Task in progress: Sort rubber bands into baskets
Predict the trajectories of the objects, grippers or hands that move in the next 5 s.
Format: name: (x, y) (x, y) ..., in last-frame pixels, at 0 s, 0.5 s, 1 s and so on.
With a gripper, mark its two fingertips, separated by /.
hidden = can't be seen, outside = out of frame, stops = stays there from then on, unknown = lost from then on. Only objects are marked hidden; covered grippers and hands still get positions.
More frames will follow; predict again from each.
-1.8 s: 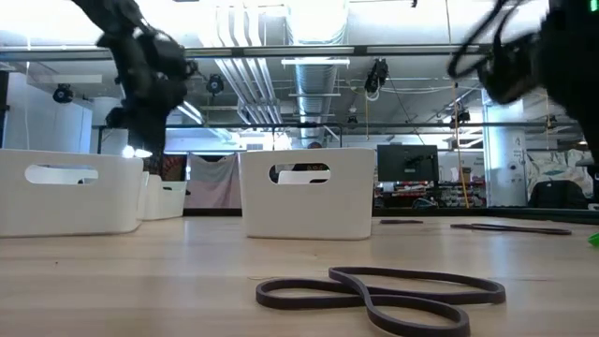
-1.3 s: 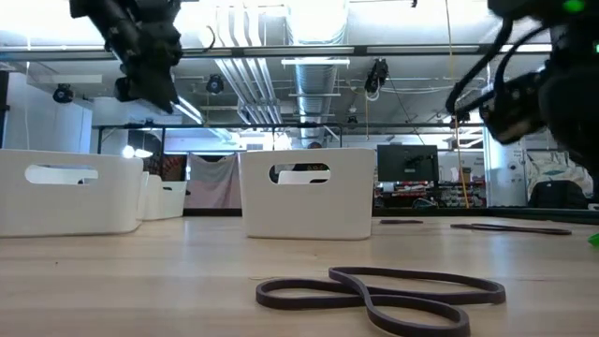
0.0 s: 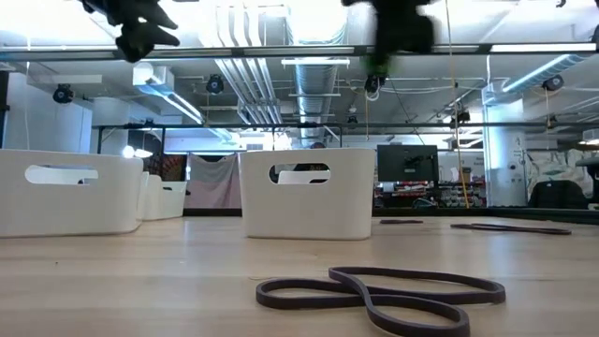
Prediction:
green rubber band: (377, 67) (305, 123) hidden hidden hidden hidden hidden hidden hidden hidden hidden
robot's left gripper: (178, 42)/(177, 30) (179, 47)/(177, 36) (186, 73)/(185, 63) (196, 91)/(197, 81) (205, 98)/(208, 90) (213, 115)/(213, 110) (244, 146)/(243, 143) (268, 182)/(267, 182) (276, 192)/(274, 194) (278, 209)/(273, 211) (275, 222)/(273, 223)
robot's right gripper: (384, 73)/(384, 73) (300, 116)/(300, 116) (281, 173)/(281, 173) (270, 209)/(270, 209) (262, 199)/(277, 206) (298, 117)/(316, 125) (327, 51)/(343, 63) outside/(378, 10) outside/(409, 0) outside/(412, 15) outside/(411, 13)

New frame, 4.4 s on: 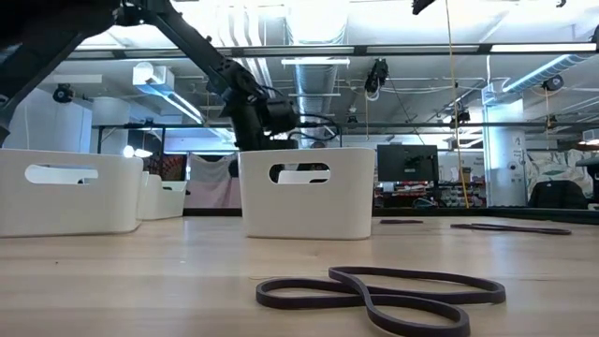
green rubber band: hidden hidden hidden hidden (166, 172) (168, 188) hidden hidden hidden hidden hidden
robot's left gripper: (276, 206)/(271, 208) (274, 222)/(272, 223) (275, 218)/(275, 218) (230, 143)/(230, 143) (170, 175)/(170, 175) (156, 199)/(158, 200) (156, 184)/(165, 187) (166, 158)/(177, 158) (168, 145)/(178, 144) (163, 134)/(173, 134) (194, 97)/(201, 88)
robot's right gripper: outside/(412, 13) outside/(411, 13) outside/(413, 10) outside/(417, 4) outside/(417, 16) (409, 47)/(429, 62) (426, 57)/(448, 69) outside outside outside outside

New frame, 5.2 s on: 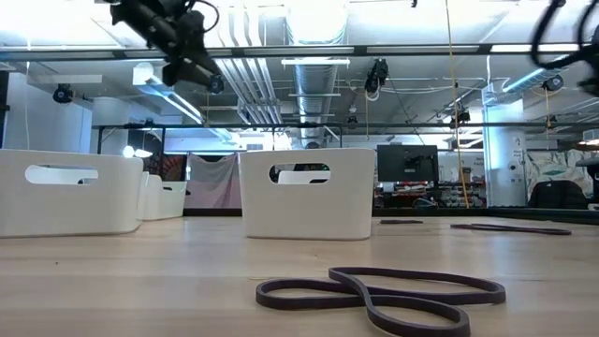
green rubber band: hidden hidden (427, 203) hidden hidden hidden hidden hidden hidden (240, 146) hidden
dark rubber band: hidden hidden (426, 218) (365, 218) (360, 219) (356, 219) (356, 219) (356, 219) hidden hidden hidden
robot's left gripper: (213, 84)/(218, 74) (235, 81)/(237, 70) (255, 105)/(257, 94) (261, 133)/(264, 123) (268, 171)/(270, 165) (286, 208)/(286, 209) (294, 218)/(295, 220) (288, 218)/(288, 218) (289, 136)/(289, 136) (241, 136)/(241, 136) (145, 174)/(145, 174)
robot's right gripper: outside (551, 167)/(551, 167) (364, 191)/(364, 191) (306, 186)/(310, 191) (332, 134)/(341, 145) (348, 46)/(359, 61) (355, 55)/(367, 69) (356, 53)/(367, 67) (357, 49)/(367, 63) (360, 56)/(371, 70) (361, 58)/(373, 73)

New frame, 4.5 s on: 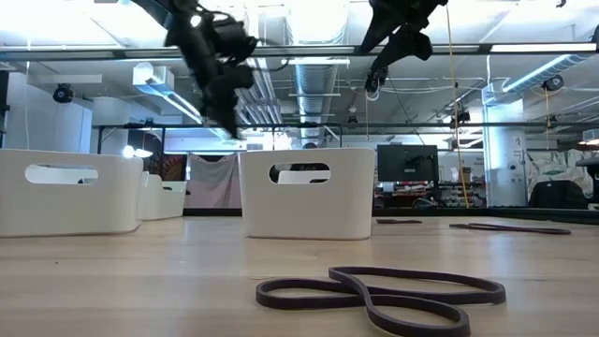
robot's left gripper: (241, 136)/(241, 136) (145, 174)/(145, 174) (141, 185)/(146, 187) (146, 156)/(154, 158) (202, 88)/(202, 78) (206, 78)/(205, 68) (209, 78)/(209, 67) (230, 68)/(231, 57) (239, 88)/(240, 78) (242, 143)/(246, 136) (251, 179)/(258, 174)
robot's right gripper: (360, 56)/(371, 70) (361, 58)/(373, 73) (364, 54)/(378, 73) (463, 87)/(495, 106) outside outside outside (491, 161)/(492, 161) (333, 156)/(333, 156) (290, 189)/(291, 189) (293, 170)/(306, 179)

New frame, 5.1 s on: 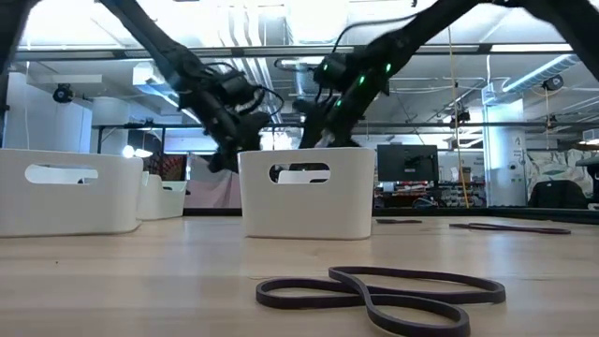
robot's left gripper: (260, 180)/(266, 175) (275, 201)/(275, 202) (276, 221)/(276, 223) (273, 210)/(273, 210) (262, 147)/(262, 147) (262, 194)/(263, 193) (260, 219)/(263, 221) (259, 224)/(260, 224) (255, 207)/(255, 207) (202, 150)/(202, 150) (142, 177)/(142, 177)
robot's right gripper: (298, 162)/(313, 173) (330, 84)/(347, 97) (331, 50)/(349, 68) (348, 57)/(365, 71) (367, 58)/(384, 66) (365, 50)/(386, 62) (365, 51)/(388, 62) (373, 41)/(394, 51) (386, 19)/(407, 32) (381, 16)/(399, 35) (381, 12)/(398, 34)

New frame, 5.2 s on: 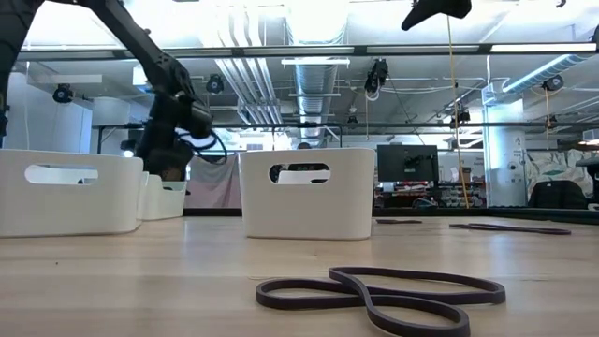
dark rubber band: hidden hidden hidden hidden hidden hidden hidden hidden (197, 153) (106, 171) (68, 181)
robot's left gripper: (138, 191)/(139, 192) (161, 174)/(167, 174) (251, 125)/(257, 118) (271, 192)/(281, 185) (278, 213)/(288, 208) (284, 216)/(291, 214) (281, 220)/(281, 220) (278, 162)/(278, 162) (172, 101)/(172, 101) (46, 126)/(46, 126) (48, 167)/(50, 167)
robot's right gripper: (385, 3)/(400, 30) outside/(416, 11) outside/(433, 4) outside outside outside outside outside outside outside outside

